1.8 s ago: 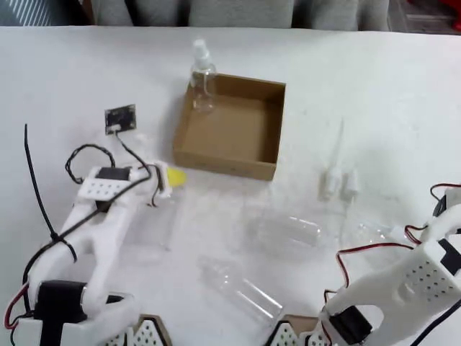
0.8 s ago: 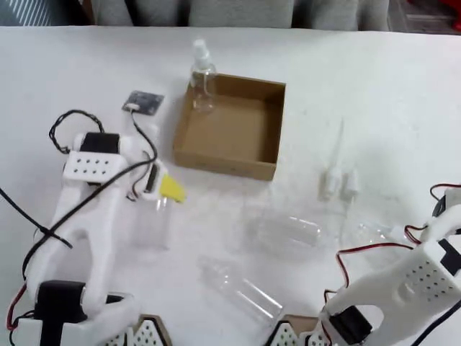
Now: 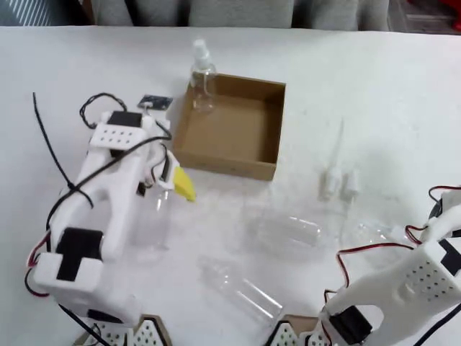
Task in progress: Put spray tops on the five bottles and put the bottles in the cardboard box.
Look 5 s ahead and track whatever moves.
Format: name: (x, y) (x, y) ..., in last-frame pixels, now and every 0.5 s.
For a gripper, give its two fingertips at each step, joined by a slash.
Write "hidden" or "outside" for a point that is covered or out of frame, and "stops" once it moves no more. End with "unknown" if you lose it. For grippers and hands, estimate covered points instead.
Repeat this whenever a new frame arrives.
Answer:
clear plastic bottle: (153, 216) (153, 216) (153, 216) (153, 216) (153, 216) (150, 215) (156, 203) (163, 188) (176, 174) (197, 169) (196, 173)
left gripper: (134, 192)/(194, 200) (135, 193)/(194, 203) (135, 192)/(194, 201) (135, 191)/(194, 199) (134, 192)/(186, 200) (135, 194)/(177, 200) (140, 180)/(179, 185) (146, 163)/(185, 166) (158, 148)/(197, 153) (183, 145)/(221, 162) (183, 151)/(220, 167)
right gripper: outside outside outside outside outside outside outside outside outside (366, 107)/(386, 110) (249, 47)/(283, 43)

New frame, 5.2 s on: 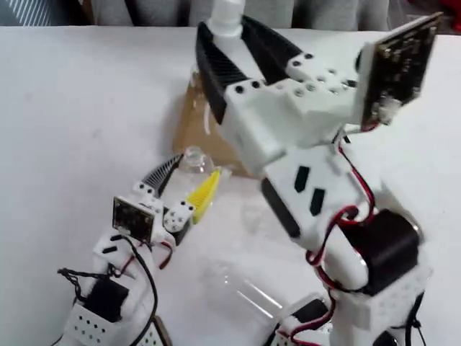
clear plastic bottle: (196, 175) (197, 179) (197, 179) (197, 179) (197, 179) (196, 180) (195, 181) (197, 180) (192, 168) (184, 154) (180, 121)
white spray top: (226, 19) (192, 42) (191, 71) (196, 93) (198, 109) (191, 130) (195, 142) (196, 144) (184, 136) (169, 125) (163, 76)
left gripper: (182, 154)/(220, 169) (185, 157)/(220, 173) (185, 157)/(220, 174) (185, 157)/(220, 174) (185, 158)/(219, 174) (183, 159)/(218, 175) (182, 159)/(217, 176) (184, 158)/(218, 174) (173, 147)/(211, 161) (158, 134)/(202, 145) (153, 94)/(202, 105)
right gripper: (202, 22)/(242, 16) (171, 48)/(205, 38) (172, 71)/(203, 60) (178, 93)/(207, 82) (183, 111)/(209, 102) (178, 132)/(201, 122) (177, 137)/(203, 121) (223, 120)/(235, 115) (272, 146)/(280, 146) (319, 185)/(326, 187) (323, 184)/(329, 186)

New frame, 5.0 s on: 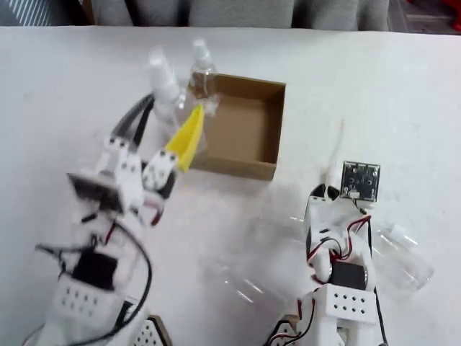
clear plastic bottle: (180, 121) (192, 107) (194, 100) (192, 102) (193, 104) (193, 104) (193, 104) (193, 102) (191, 102) (189, 99) (189, 95)
white spray top: (163, 76) (184, 63) (188, 61) (187, 64) (189, 66) (189, 66) (189, 66) (189, 64) (186, 64) (183, 60) (178, 56)
left gripper: (153, 94)/(202, 105) (175, 81)/(212, 90) (179, 76)/(212, 84) (179, 80)/(210, 86) (181, 82)/(211, 88) (181, 82)/(212, 88) (181, 82)/(212, 88) (180, 80)/(211, 85) (178, 79)/(210, 85) (175, 75)/(208, 81) (172, 69)/(205, 76)

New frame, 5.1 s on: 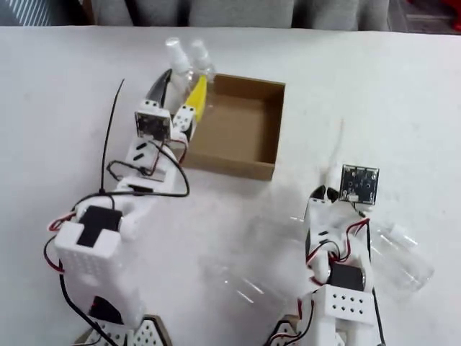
clear plastic bottle: (189, 94) (189, 96) (189, 104) (191, 106) (191, 107) (191, 107) (189, 103) (183, 97) (162, 94) (142, 99) (147, 118)
white spray top: (177, 55) (181, 57) (184, 67) (187, 71) (187, 71) (187, 71) (183, 64) (177, 56) (151, 49) (117, 49) (116, 67)
left gripper: (171, 68)/(205, 76) (174, 71)/(207, 78) (176, 82)/(208, 88) (178, 85)/(210, 91) (178, 85)/(210, 92) (178, 85)/(210, 92) (174, 79)/(209, 86) (168, 72)/(204, 79) (142, 69)/(180, 73) (114, 74)/(153, 73) (116, 93)/(155, 90)
right gripper: (323, 185)/(329, 187) (323, 185)/(329, 187) (323, 185)/(329, 187) (323, 185)/(329, 187) (323, 185)/(329, 187) (323, 185)/(329, 187) (324, 184)/(329, 186) (324, 183)/(329, 185) (324, 183)/(329, 185) (318, 178)/(323, 179) (262, 186)/(268, 183)

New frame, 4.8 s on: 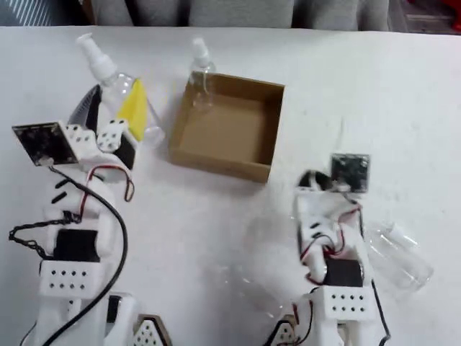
clear plastic bottle: (135, 110) (164, 130) (183, 142) (180, 145) (185, 147) (189, 150) (186, 136) (197, 115) (199, 107) (198, 102) (197, 102)
white spray top: (96, 58) (144, 80) (173, 95) (169, 97) (169, 108) (169, 119) (173, 107) (190, 85) (195, 75) (196, 68) (197, 69)
left gripper: (99, 84)/(139, 78) (140, 104)/(178, 106) (165, 117)/(202, 123) (160, 116)/(199, 126) (161, 122)/(202, 131) (163, 128)/(204, 136) (164, 111)/(204, 122) (181, 92)/(215, 102) (186, 84)/(218, 93) (186, 79)/(218, 88) (187, 80)/(217, 88)
right gripper: (309, 171)/(315, 172) (206, 203)/(212, 198) (172, 211)/(176, 205) (177, 200)/(181, 194) (186, 188)/(191, 183) (196, 176)/(201, 171) (229, 171)/(235, 168) (257, 170)/(263, 169) (262, 170)/(269, 169) stops

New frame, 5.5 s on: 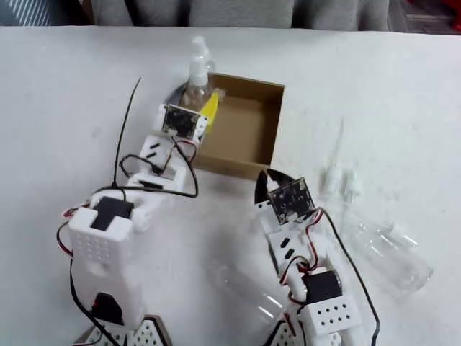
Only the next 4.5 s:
white spray top: (198, 71) (192, 73) stops
left gripper: (187, 82)/(217, 91) (181, 87)/(212, 94) (175, 91)/(207, 98) (174, 93)/(207, 100) (169, 98)/(204, 105) (154, 117)/(188, 123) (134, 146)/(167, 149) (115, 176)/(129, 177) (113, 185)/(122, 185) (114, 187)/(123, 188)
right gripper: (262, 170)/(269, 169) (262, 170)/(269, 169) (262, 170)/(269, 169) (262, 170)/(269, 169) (262, 170)/(269, 169) (266, 170)/(273, 168) (273, 169)/(280, 168) (253, 186)/(258, 182) (240, 245)/(243, 236) (227, 272)/(234, 256)

